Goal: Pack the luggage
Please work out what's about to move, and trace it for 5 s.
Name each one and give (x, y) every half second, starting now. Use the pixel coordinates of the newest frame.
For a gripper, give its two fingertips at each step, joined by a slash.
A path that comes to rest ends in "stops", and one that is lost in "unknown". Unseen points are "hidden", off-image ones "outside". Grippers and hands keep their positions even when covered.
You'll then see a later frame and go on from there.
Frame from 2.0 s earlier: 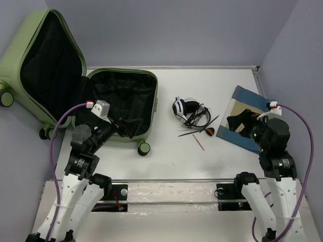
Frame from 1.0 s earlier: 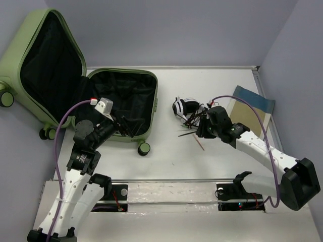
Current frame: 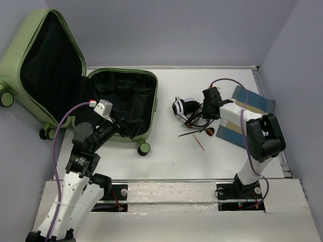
black and white headphones: (191, 112) (189, 111) (183, 95) (129, 93) (103, 113) stops
orange and black stubby brush: (209, 132) (209, 132) (209, 132) (209, 132) (209, 132) (209, 132) (194, 124) (153, 107) hidden hidden hidden
robot's left gripper: (131, 112)/(144, 119) (130, 112)/(144, 120) (129, 112)/(143, 119) (115, 110)/(131, 112) stops
robot's right gripper: (207, 116)/(212, 117) (207, 115)/(211, 115) (211, 100)/(212, 100) (145, 88)/(156, 87) (200, 116)/(209, 118) (207, 130)/(218, 133) (206, 129)/(213, 131) (188, 112)/(194, 113) (161, 112)/(170, 111) (198, 140)/(205, 141) (197, 144)/(197, 144)

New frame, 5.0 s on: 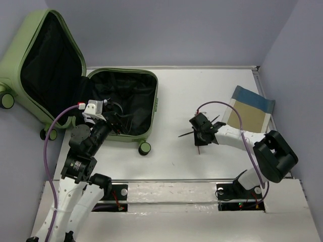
thin pink stick: (198, 144) (160, 112) (119, 99) (122, 105) stops
thin black stick: (209, 124) (209, 124) (209, 124) (209, 124) (208, 123) (209, 118) (148, 77) hidden hidden hidden hidden
thin black stick: (192, 132) (192, 132) (192, 132) (192, 132) (192, 132) (192, 132) (192, 132) (192, 132) (192, 132) (191, 131) (203, 138)
robot's right gripper: (197, 144)/(197, 144) (159, 109)/(159, 109) (185, 116)/(193, 117) (210, 120)/(219, 123) (209, 121)/(212, 122) (211, 115)/(211, 115) (147, 78)/(153, 78) (177, 119)/(187, 119) (190, 132)/(202, 134) (190, 127)/(197, 129) (189, 129)/(193, 129)

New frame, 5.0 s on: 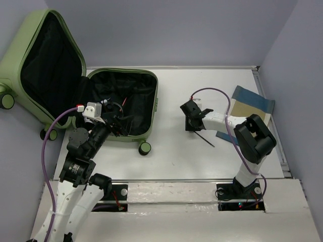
thin black stick: (203, 138) (203, 139) (203, 142) (198, 144) (159, 108) hidden hidden hidden hidden hidden hidden
blue and tan folded cloth: (246, 119) (246, 119) (246, 119) (246, 119) (246, 119) (246, 119) (245, 120) (226, 122) (206, 125) stops
robot's left gripper: (117, 112)/(133, 115) (117, 112)/(133, 115) (117, 112)/(133, 115) (117, 112)/(133, 115) (117, 112)/(133, 115) (117, 112)/(133, 115) (118, 112)/(134, 116) (129, 113)/(142, 117) (161, 128)/(171, 132) (170, 137)/(185, 140) (167, 132)/(182, 134)
robot's right gripper: (189, 129)/(193, 129) (189, 134)/(198, 133) (196, 139)/(202, 139) (198, 139)/(198, 139) (163, 104)/(163, 104) (181, 99)/(190, 103) (238, 121)/(240, 122) (211, 121)/(211, 121) (196, 111)/(204, 116) (218, 112)/(228, 116) (217, 116)/(227, 120)

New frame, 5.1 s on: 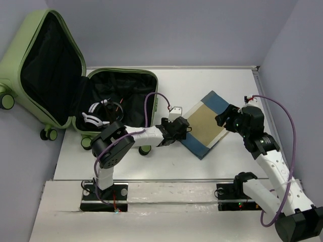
blue and tan folded cloth: (205, 125) (207, 124) (205, 123) (203, 122) (205, 122) (187, 95) (140, 86) (119, 103) stops
robot's left gripper: (169, 131)/(182, 132) (173, 128)/(173, 128) (169, 124)/(169, 124) (171, 122)/(171, 122) (176, 117)/(176, 117) (179, 79)/(179, 79) (91, 64)/(104, 57) (77, 84)/(96, 74) (46, 123)/(63, 107) (34, 119)/(48, 107) (42, 108)/(43, 107)
robot's right gripper: (217, 116)/(227, 120) (219, 113)/(232, 119) (234, 117)/(247, 125) (234, 116)/(235, 117) (230, 117)/(230, 117) (225, 91)/(225, 91) (146, 69)/(151, 70) (135, 88)/(149, 87) (161, 83)/(168, 80) (155, 118)/(167, 114) (150, 117)/(152, 117)

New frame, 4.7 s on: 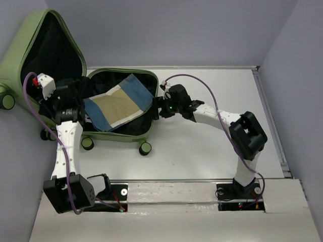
green hard-shell suitcase: (77, 85) (86, 83) (116, 94) (146, 105) (150, 107) (149, 109) (154, 113) (158, 107) (158, 102) (158, 102) (157, 100)
robot's left gripper: (40, 112)/(41, 110) (58, 103)/(59, 103) (132, 109)/(147, 113) (150, 64)/(175, 68) (108, 39)/(124, 34) (123, 65)/(134, 61) (110, 87)/(121, 80) (110, 109)/(124, 103) (122, 92)/(138, 89) (107, 80)/(119, 71) (107, 95)/(116, 84)
robot's right gripper: (148, 117)/(159, 114) (154, 112)/(155, 112) (174, 114)/(175, 114) (196, 105)/(208, 106) (179, 140)/(179, 140) (181, 143)/(181, 143) (195, 125)/(195, 125) (176, 75)/(188, 76) (189, 81)/(189, 81) (198, 126)/(198, 126) (195, 106)/(195, 106)

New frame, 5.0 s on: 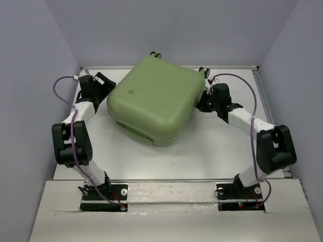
robot's left gripper: (107, 95)/(116, 84) (86, 70)/(100, 59) (123, 128)/(127, 127) (135, 145)/(139, 143) (154, 150)/(161, 149) (161, 137)/(168, 136) (166, 134)/(174, 133) (156, 127)/(169, 126) (93, 89)/(108, 80) (106, 95)/(115, 86) (113, 95)/(122, 88)
robot's right gripper: (195, 106)/(195, 106) (195, 114)/(198, 114) (190, 132)/(194, 130) (185, 130)/(189, 126) (184, 129)/(184, 128) (184, 131)/(184, 131) (180, 141)/(180, 141) (165, 139)/(165, 139) (168, 138)/(168, 138) (163, 138)/(163, 138) (135, 128)/(135, 128)

